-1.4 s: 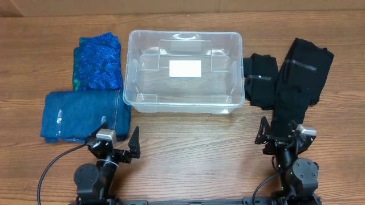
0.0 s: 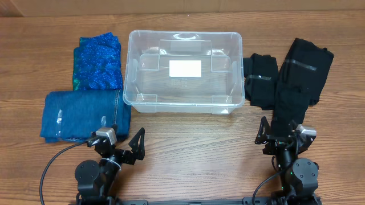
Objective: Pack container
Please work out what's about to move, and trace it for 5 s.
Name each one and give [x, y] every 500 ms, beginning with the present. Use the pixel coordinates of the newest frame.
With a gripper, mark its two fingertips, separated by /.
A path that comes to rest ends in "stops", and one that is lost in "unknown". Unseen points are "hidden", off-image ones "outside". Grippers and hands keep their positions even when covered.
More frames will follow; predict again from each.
clear plastic container: [184, 72] [184, 72] [184, 72] [184, 72] [188, 71] [192, 71] stops
folded blue jeans: [86, 116] [86, 116] [87, 116] [87, 116] [90, 86] [93, 57] [127, 48] [208, 69] [199, 77] [196, 80] [196, 80]
sparkly blue garment: [98, 63] [98, 63] [98, 63] [98, 63] [100, 65] [103, 66] [104, 67] [104, 67] [104, 67] [105, 66] [107, 64]
left gripper: [116, 124]/[143, 128] [95, 120]/[112, 126] [75, 116]/[81, 124] [55, 112]/[50, 121] [57, 79]/[53, 97] [60, 47]/[56, 72] [100, 33]/[96, 57] [197, 47]/[191, 58] [138, 28]/[141, 41] [73, 29]/[86, 45] [86, 54]/[93, 64]

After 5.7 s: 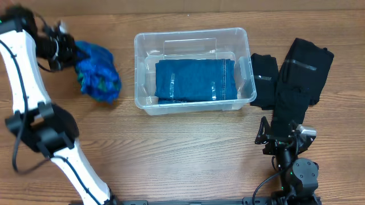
sparkly blue garment: [98, 71] [181, 38] [178, 52] [175, 66] [172, 77] [169, 76] stops
left gripper: [87, 53]/[88, 57] [173, 25]/[172, 33] [172, 34]/[171, 43] [171, 43]/[169, 54] [173, 56]/[169, 66] [184, 79]/[176, 81] [173, 68]/[170, 79] [173, 83]/[170, 94] [172, 77]/[169, 88] [160, 59]/[160, 74] [133, 64]/[136, 87]
right gripper: [264, 117]/[293, 120] [264, 117]/[293, 120] [264, 117]/[293, 120] [264, 117]/[293, 120] [264, 117]/[293, 120] [264, 117]/[293, 120] [264, 117]/[293, 120] [264, 117]/[293, 120] [264, 117]/[293, 120] [264, 116]/[290, 115] [264, 114]/[283, 102]

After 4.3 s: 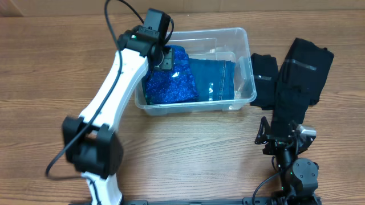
long narrow black garment: [289, 116] [289, 116] [289, 116] [289, 116] [289, 116] [284, 113] [282, 72] [203, 67] [208, 75] stops
left gripper: [171, 57]/[169, 68] [144, 62]/[145, 82] [116, 66]/[121, 95] [103, 71]/[109, 104] stops
right gripper: [264, 117]/[293, 120] [264, 115]/[286, 107] [265, 112]/[279, 94] [305, 116]/[302, 92] [316, 121]/[306, 101] [298, 118]/[294, 107] [292, 80]/[291, 73] [216, 68]/[217, 59] [216, 76]/[219, 57] [322, 81]/[312, 56] [319, 83]/[314, 68]

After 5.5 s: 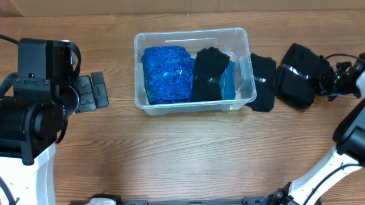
large folded black garment: [300, 76] [263, 50] [169, 65] [166, 59] [171, 77] [172, 82] [168, 76] stops
right gripper: [317, 85]/[317, 79] [274, 60]/[274, 53] [177, 62]/[177, 56] [172, 56]/[172, 50] [174, 71]/[175, 56] [183, 74]/[183, 57] [174, 64]/[172, 54] [175, 65]/[175, 53] [230, 73]/[224, 54] [314, 79]/[294, 58] [298, 81]/[284, 63]

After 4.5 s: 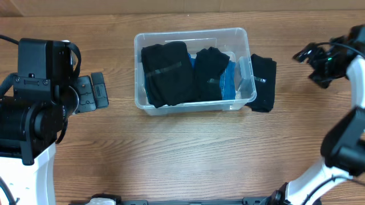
small folded black garment: [261, 83] [261, 83] [260, 83] [260, 83] [280, 55] [225, 55] [217, 66] [218, 68] stops
right gripper: [314, 79]/[294, 58] [298, 81]/[284, 63] [282, 84]/[275, 69] [267, 86]/[265, 74] [286, 61]/[285, 54] [231, 58]/[231, 52] [225, 67]/[226, 51] [237, 81]/[239, 58] [276, 93]/[306, 84] [290, 103]/[329, 106] [278, 114]/[310, 117]

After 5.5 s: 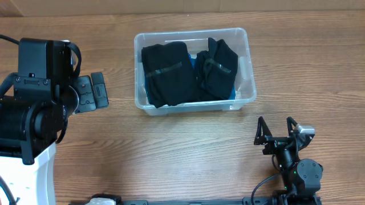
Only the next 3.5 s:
left gripper: [102, 72]/[108, 106] [102, 72]/[108, 106] [57, 91]/[102, 94] [100, 131]/[133, 134] [105, 127]/[137, 131] stops

